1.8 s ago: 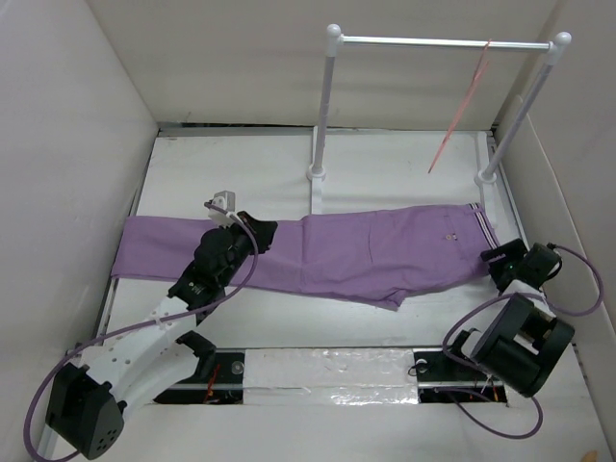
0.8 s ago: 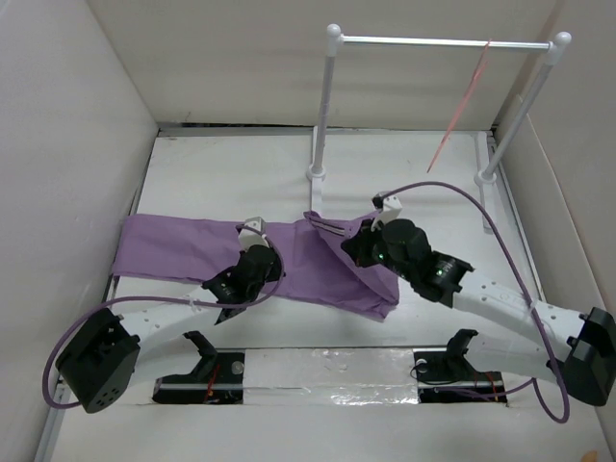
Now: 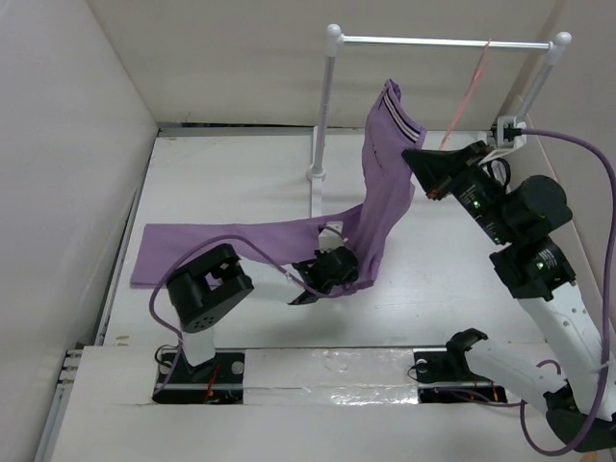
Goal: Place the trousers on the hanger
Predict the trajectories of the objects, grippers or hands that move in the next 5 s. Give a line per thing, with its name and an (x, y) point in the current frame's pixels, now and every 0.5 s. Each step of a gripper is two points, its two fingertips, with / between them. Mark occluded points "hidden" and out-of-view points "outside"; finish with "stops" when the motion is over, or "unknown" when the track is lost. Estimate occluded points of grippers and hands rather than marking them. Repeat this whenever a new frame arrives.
purple trousers: (313, 226) (329, 228) (303, 233) (271, 247) (253, 261) (252, 261) (256, 261) (260, 263) (263, 264) (265, 265) (268, 264)
robot's left gripper: (344, 266)/(347, 266) (357, 248)/(366, 249) (241, 186)/(250, 182) (183, 203)/(193, 199) (176, 210)/(188, 204) (262, 229)/(278, 225) (270, 225)/(284, 222) (273, 221)/(276, 221) (272, 213)/(280, 211) (275, 224)/(280, 223) (272, 217)/(275, 216)
robot's right gripper: (407, 147)/(407, 147) (398, 132)/(398, 132) (310, 139)/(310, 139) (194, 177)/(196, 176) (185, 278)/(204, 262) (312, 268)/(318, 264) (351, 294)/(361, 290) (350, 291)/(350, 291) (360, 295)/(360, 295) (365, 297)/(365, 297) (367, 296)/(367, 296)

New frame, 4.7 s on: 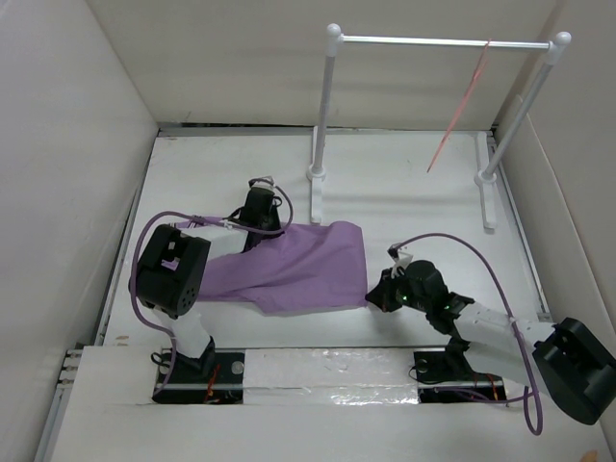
pink wire hanger: (463, 102) (463, 102) (463, 102) (463, 102) (465, 104) (465, 103) (461, 112) (431, 176) (410, 222) (407, 236) (396, 247)
robot's left gripper: (277, 228)/(280, 227) (271, 210)/(274, 209) (265, 211)/(278, 207) (308, 210)/(311, 210) (306, 220)/(309, 220) (306, 221)/(311, 222) (307, 220)/(320, 223) (370, 207)/(384, 213) (395, 212)/(411, 218) (407, 203)/(420, 206) (402, 208)/(405, 209)
robot's right gripper: (365, 296)/(365, 296) (369, 296)/(369, 296) (373, 282)/(383, 280) (428, 136)/(455, 138) (445, 117)/(467, 122) (454, 122)/(454, 122) (458, 125)/(458, 125) (417, 212)/(417, 212) (408, 244)/(408, 244) (402, 251)/(402, 251) (398, 254)/(403, 253)

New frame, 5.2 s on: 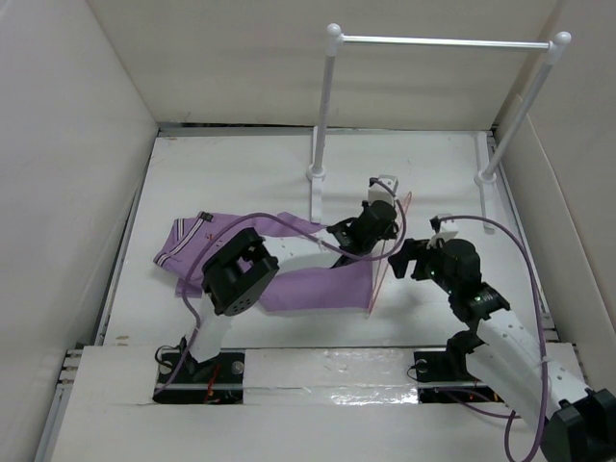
purple trousers: (269, 263) (269, 263) (269, 263) (277, 263) (311, 263) (323, 266) (324, 265) (326, 262) (332, 252) (333, 252) (340, 237)
pink wire hanger: (386, 253) (377, 265) (372, 268) (366, 269) (340, 268) (316, 267) (321, 269) (326, 263) (334, 235) (341, 221) (355, 190)
robot's left gripper: (391, 218)/(394, 218) (367, 238)/(370, 237) (361, 236)/(364, 236) (358, 235)/(361, 235) (327, 234)/(330, 234) (303, 232)/(306, 231) (324, 237)/(327, 237) (321, 231)/(324, 230) (330, 200)/(334, 200) (340, 189)/(344, 189) (355, 147)/(374, 149)
robot's right gripper: (388, 257)/(413, 254) (386, 260)/(386, 260) (363, 271)/(371, 269) (365, 269)/(365, 269) (409, 245)/(409, 245) (423, 250)/(423, 250) (418, 254)/(418, 254) (405, 241)/(428, 239) (341, 262)/(354, 254) (320, 242)/(320, 242) (321, 218)/(321, 218)

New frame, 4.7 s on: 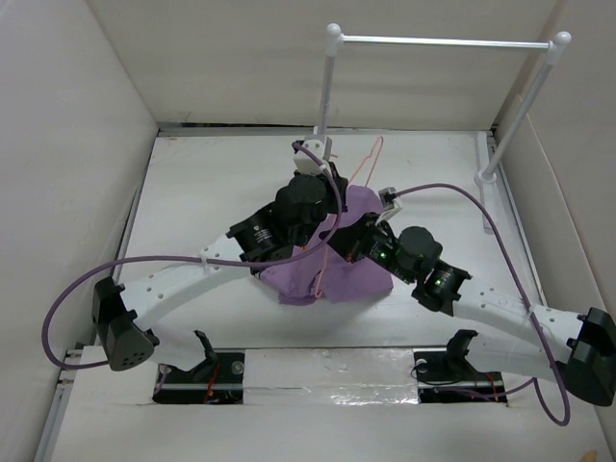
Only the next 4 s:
purple trousers: (331, 252) (345, 229) (368, 199) (401, 170) (404, 170) (407, 178) (415, 184) (414, 167) (414, 156)
pink wire hanger: (342, 214) (361, 178) (386, 135) (417, 96) (432, 96) (440, 108) (443, 108) (437, 99) (428, 91)
robot's left gripper: (343, 179)/(347, 179) (353, 131)/(385, 134) (295, 158)/(324, 160) (281, 209)/(307, 211) (279, 217)/(304, 218) (284, 226)/(310, 226) (281, 211)/(308, 210) (241, 232)/(268, 226) (228, 243)/(251, 237)
robot's right gripper: (319, 234)/(319, 234) (330, 205)/(330, 205) (373, 133)/(373, 133) (399, 101)/(399, 101) (412, 100)/(412, 100) (419, 112)/(423, 127) (443, 129)/(461, 131) (410, 227)/(433, 213) (400, 247)/(422, 234)

